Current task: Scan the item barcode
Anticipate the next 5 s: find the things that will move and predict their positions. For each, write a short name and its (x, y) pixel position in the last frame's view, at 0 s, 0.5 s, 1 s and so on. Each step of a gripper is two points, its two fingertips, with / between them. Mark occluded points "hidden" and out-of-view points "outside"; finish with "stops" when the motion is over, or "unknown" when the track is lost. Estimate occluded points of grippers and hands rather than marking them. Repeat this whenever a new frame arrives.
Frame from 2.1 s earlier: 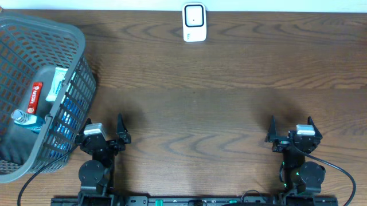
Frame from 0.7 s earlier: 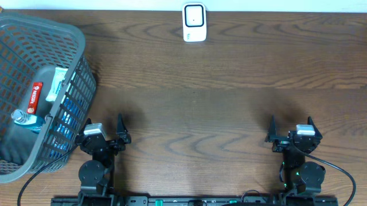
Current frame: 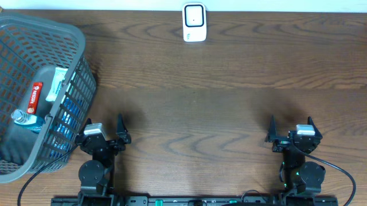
blue mouthwash bottle: (33, 122) (33, 122) (33, 122) hidden hidden (33, 122) (33, 122) (33, 122) (33, 122) (33, 123) (25, 112)
robot's left gripper: (91, 119)/(119, 115) (95, 120)/(124, 119) (91, 106)/(124, 108) (62, 95)/(99, 86) (24, 97)/(64, 76) outside/(10, 89) (3, 129)/(17, 98) (19, 134)/(31, 106) (18, 136)/(30, 109) (25, 128)/(29, 118) (12, 119)/(16, 108)

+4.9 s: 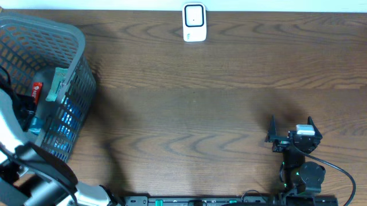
blue mouthwash bottle: (33, 124) (11, 78) (89, 50) (174, 86) (198, 97) (205, 92) (212, 86) stops
robot's left gripper: (23, 127)/(27, 117) outside (90, 44)/(96, 34) (170, 71)/(182, 74) (193, 84)/(202, 91) (194, 83)/(204, 90) (171, 70)/(196, 84) outside/(35, 47) (39, 114)/(61, 95) (49, 127)/(70, 110) (53, 128)/(74, 112)

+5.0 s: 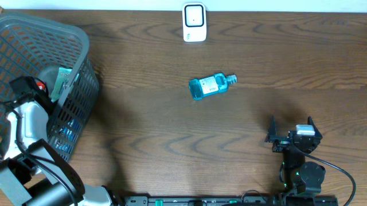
blue Oreo pack: (67, 128) (68, 129) (55, 118) (22, 93) (71, 84) (141, 89) (160, 100) (162, 109) stops
robot's left gripper: (53, 128)/(74, 112) (68, 120)/(73, 116) (64, 119)/(65, 119) (24, 87)/(25, 86) (58, 66)/(60, 66) (161, 87)/(163, 87) (165, 91)/(166, 90) (158, 97)/(176, 88) (146, 67)/(172, 62) (7, 81)/(37, 51) (30, 112)/(41, 83)

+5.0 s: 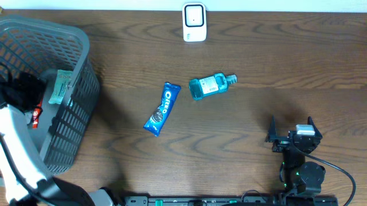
pale green wipes packet: (63, 88) (63, 88) (63, 88) (65, 86) (38, 96) (67, 68) (123, 86) (180, 104) (203, 111) stops
robot's left gripper: (30, 112)/(41, 83) (49, 110)/(57, 84) (57, 111)/(64, 87) (67, 91)/(68, 90) (32, 104)/(33, 102) (69, 77)/(70, 76) (175, 84)/(177, 84) (195, 107)/(196, 107) (183, 103)/(209, 104) (193, 98)/(194, 98) (192, 111)/(192, 111)

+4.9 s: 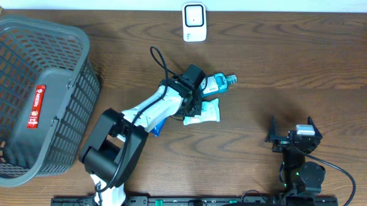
red Nescafe sachet: (37, 106) (37, 106) (37, 106) (37, 106) hidden hidden hidden (48, 105) (41, 100) (53, 81) (161, 86)
robot's left gripper: (191, 111)/(192, 111) (179, 106)/(198, 107) (75, 71)/(108, 56) (5, 108)/(27, 80) (16, 111)/(39, 89) (27, 109)/(51, 93) (34, 107)/(48, 97) (46, 101)/(47, 101) (29, 92)/(30, 91) (54, 76)/(55, 76) (163, 81)/(164, 81)

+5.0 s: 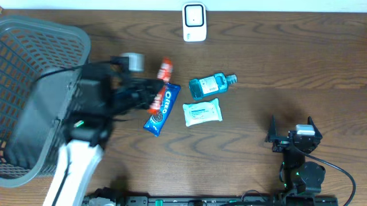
red Nescafe sachet: (161, 86) (221, 106) (224, 113) (228, 120) stops
robot's left gripper: (163, 81)/(164, 81) (224, 104)/(225, 104) (232, 116)/(233, 116) (225, 112)/(238, 119) (232, 114)/(233, 114) (231, 117)/(231, 117) (230, 118)/(231, 119) (230, 120)/(230, 120) (228, 122)/(229, 122) (226, 88)/(238, 98) (195, 26)/(214, 36)

